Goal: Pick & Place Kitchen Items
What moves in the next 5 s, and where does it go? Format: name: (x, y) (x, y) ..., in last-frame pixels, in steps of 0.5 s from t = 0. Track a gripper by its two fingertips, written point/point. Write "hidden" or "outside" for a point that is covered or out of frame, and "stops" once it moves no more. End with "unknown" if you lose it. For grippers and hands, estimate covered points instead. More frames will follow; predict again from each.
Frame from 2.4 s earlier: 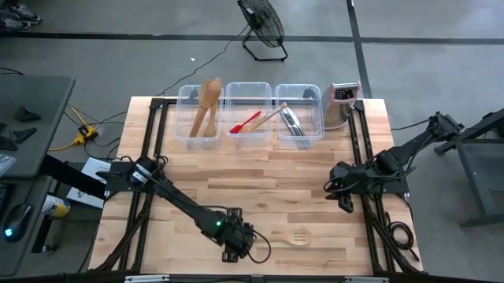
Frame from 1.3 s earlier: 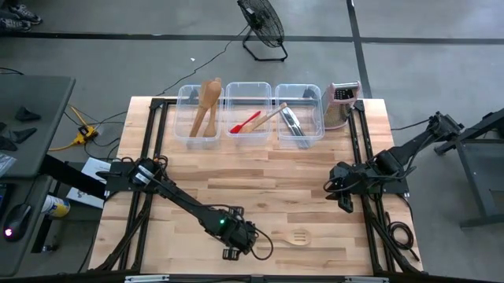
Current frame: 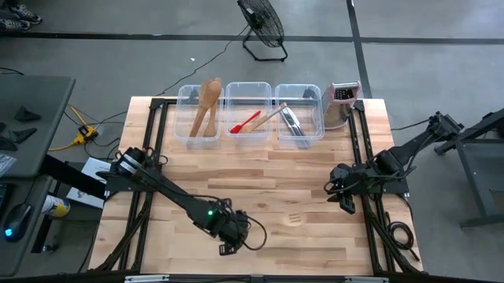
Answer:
slotted wooden spoon: (267, 225) (263, 193) (258, 161) (241, 136) (224, 116) (222, 113) (222, 113) (219, 110) (217, 103) (208, 94) (211, 93)
robot's left gripper: (234, 227)/(234, 231) (228, 208)/(228, 211) (227, 191)/(227, 195) (214, 173)/(213, 177) (207, 162)/(206, 166) (204, 159)/(203, 163) (203, 159)/(203, 163) (202, 158)/(201, 162) (197, 144)/(198, 147) (190, 128)/(192, 130) (194, 126)/(197, 128)
robot's right gripper: (328, 201)/(328, 195) (328, 200)/(327, 194) (325, 199)/(325, 193) (323, 197)/(322, 191) (322, 196)/(322, 189) (322, 196)/(322, 189) (321, 194)/(321, 188) (321, 194)/(321, 188) (321, 194)/(321, 188) (318, 188)/(318, 182) (314, 179)/(316, 173)

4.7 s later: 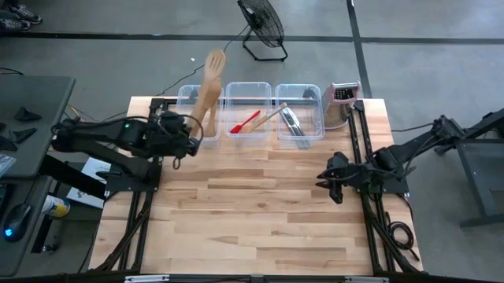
slotted wooden spoon: (207, 93) (214, 93) (216, 94) (218, 96) (214, 104) (210, 112) stops
robot's left gripper: (188, 125)/(191, 127) (195, 122)/(198, 123) (199, 116)/(201, 118) (200, 120)/(203, 121) (200, 122)/(203, 124) (198, 118)/(207, 126) (200, 109)/(208, 118) (206, 122)/(211, 132) (208, 144)/(209, 155) stops
robot's right gripper: (316, 185)/(317, 179) (314, 176)/(316, 170) (313, 171)/(315, 166) (312, 168)/(315, 163) (312, 165)/(315, 161) (312, 166)/(315, 162) (312, 169)/(315, 165) (314, 163)/(316, 158) (319, 169)/(317, 164) (323, 167)/(321, 161) (318, 169)/(317, 164)

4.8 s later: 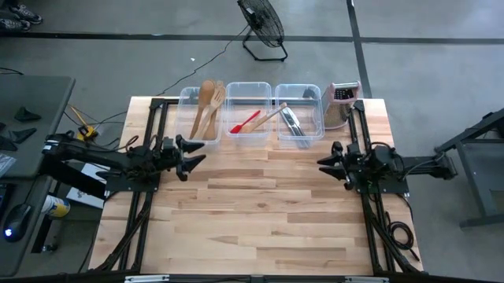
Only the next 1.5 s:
robot's left gripper: (206, 146)/(207, 157) (206, 149)/(207, 161) (204, 152)/(204, 165) (198, 162)/(194, 176)

